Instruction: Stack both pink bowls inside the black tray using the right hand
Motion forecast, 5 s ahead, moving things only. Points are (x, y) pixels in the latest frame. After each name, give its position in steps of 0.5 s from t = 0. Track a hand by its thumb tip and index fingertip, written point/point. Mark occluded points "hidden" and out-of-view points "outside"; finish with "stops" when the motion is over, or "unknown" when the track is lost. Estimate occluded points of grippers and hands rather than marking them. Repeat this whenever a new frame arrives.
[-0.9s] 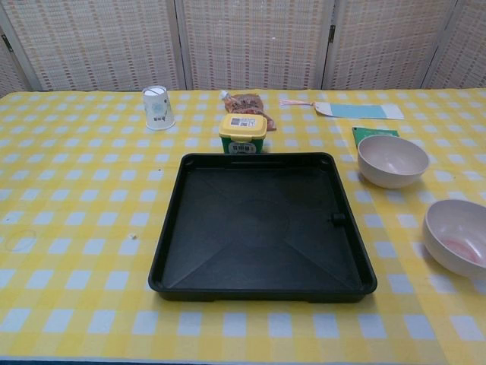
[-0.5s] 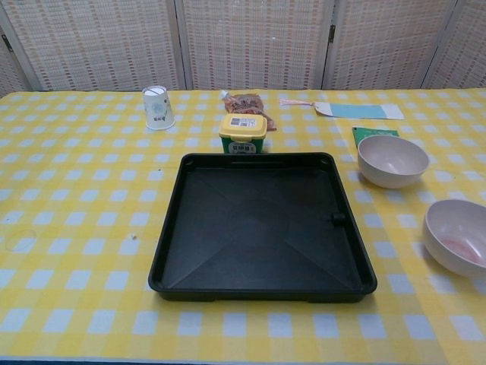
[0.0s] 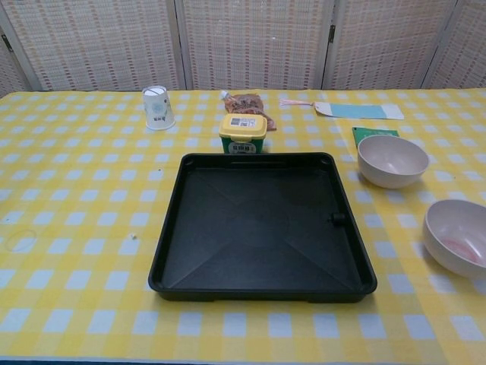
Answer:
pink bowl with red stain: (465, 237) (465, 237) (464, 237) (461, 236) (456, 210) (366, 181) (284, 182) (266, 196) (261, 199) stops
right robot hand: outside outside outside outside outside (354, 195)/(351, 188) (315, 204)/(307, 192) (297, 214)/(266, 184) (360, 193)/(325, 148) (434, 182)/(403, 144) (418, 182)/(401, 161)

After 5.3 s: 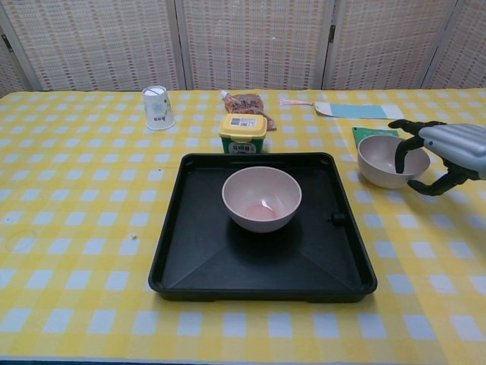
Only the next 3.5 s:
plain pink bowl: (393, 161) (387, 156) (362, 137) (293, 143) (262, 168) (259, 178) (262, 187) (263, 191)
right robot hand: (409, 182)/(399, 172) (405, 176)/(403, 165) (383, 162)/(381, 151) (322, 168)/(319, 159) (292, 193)/(288, 184) (287, 200)/(283, 192) (301, 200)/(285, 182) outside

